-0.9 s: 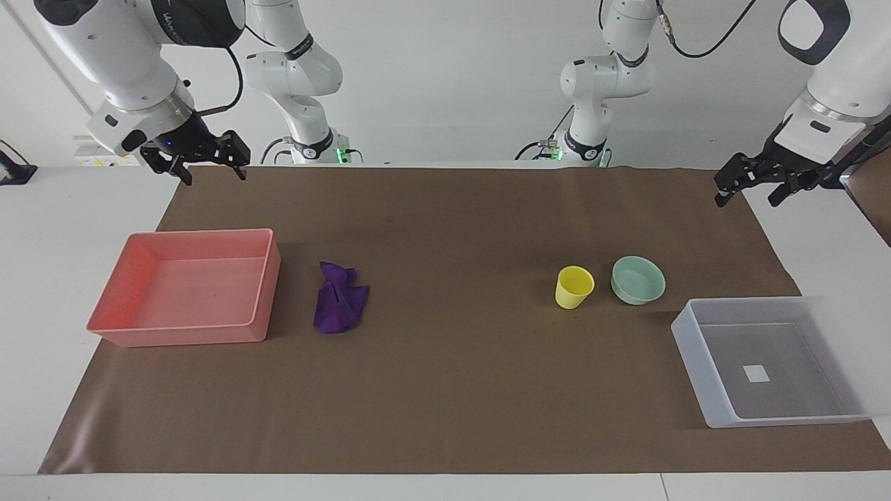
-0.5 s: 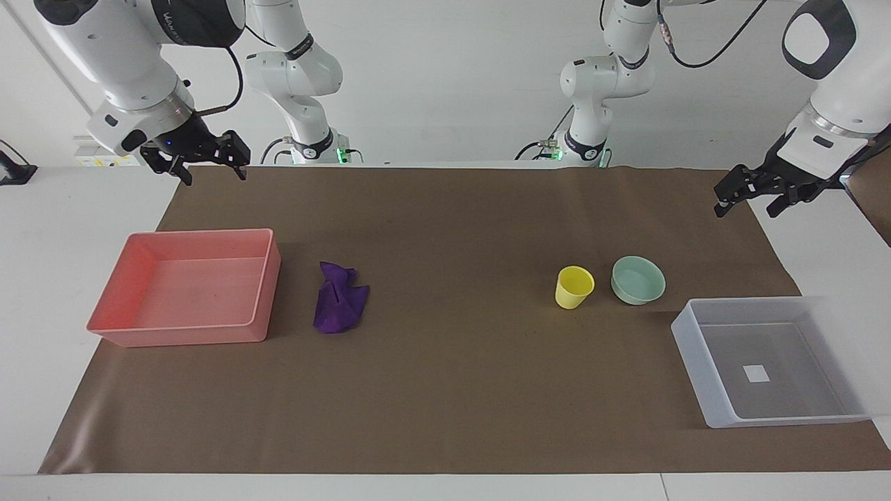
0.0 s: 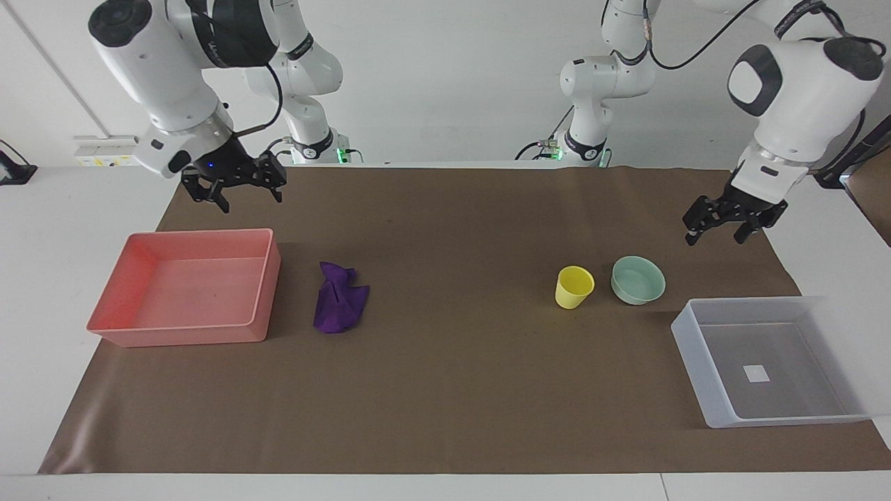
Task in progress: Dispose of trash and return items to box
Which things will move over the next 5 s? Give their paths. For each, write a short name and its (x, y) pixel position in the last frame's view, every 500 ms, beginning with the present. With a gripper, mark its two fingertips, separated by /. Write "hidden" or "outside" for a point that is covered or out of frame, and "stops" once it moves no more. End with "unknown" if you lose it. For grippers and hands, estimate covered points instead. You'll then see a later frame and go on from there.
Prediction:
purple cloth: (340, 299) (340, 299) (340, 302) (329, 291) (299, 273) (221, 244) (204, 257) (219, 281) (226, 291) stops
green bowl: (638, 280) (638, 280) (635, 280) (692, 297) (741, 332) (758, 394) (755, 383) (750, 377) stops
robot's left gripper: (692, 242)/(736, 240) (644, 278)/(679, 273) (644, 293)/(660, 289) (687, 260)/(688, 260) (773, 337)/(773, 337) (771, 388)/(771, 387) (770, 373)/(771, 373) (756, 366)/(777, 357) (689, 292)/(723, 281) (566, 286)/(599, 278) (575, 287)/(597, 280)
robot's right gripper: (230, 209)/(278, 200) (309, 271)/(351, 259) (322, 299)/(359, 288) (334, 302)/(346, 298) (303, 265)/(307, 264) (212, 236)/(217, 235) (203, 257)/(207, 256) (208, 276)/(223, 274) (193, 262)/(236, 256) (222, 243)/(268, 237) (203, 200)/(253, 194)

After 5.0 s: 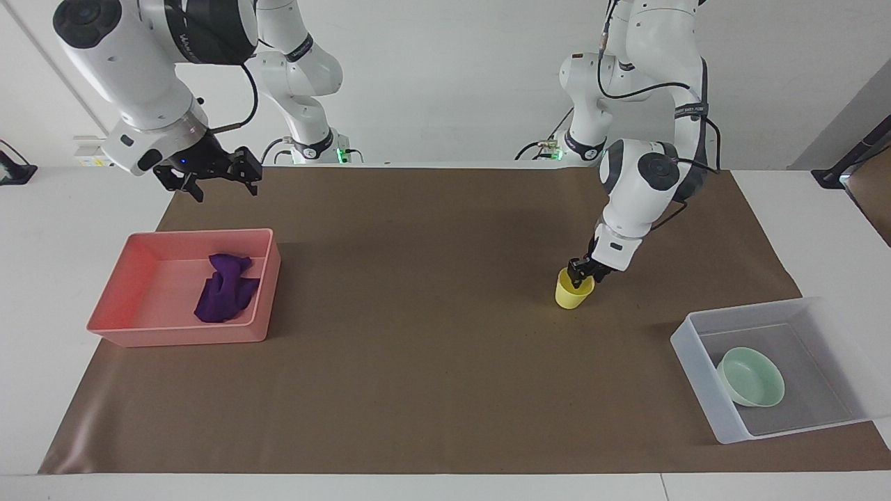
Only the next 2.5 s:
yellow cup: (574, 287) (587, 285) (709, 319) (776, 362) (759, 374) (759, 373)
robot's left gripper: (575, 287)/(596, 281) (600, 284)/(601, 284) (742, 293)/(743, 292) (785, 356)/(786, 355) (771, 365)/(782, 356) (717, 249)/(752, 238)
robot's right gripper: (202, 196)/(252, 191) (193, 175)/(244, 170) (193, 174)/(244, 169) (202, 174)/(253, 168) stops

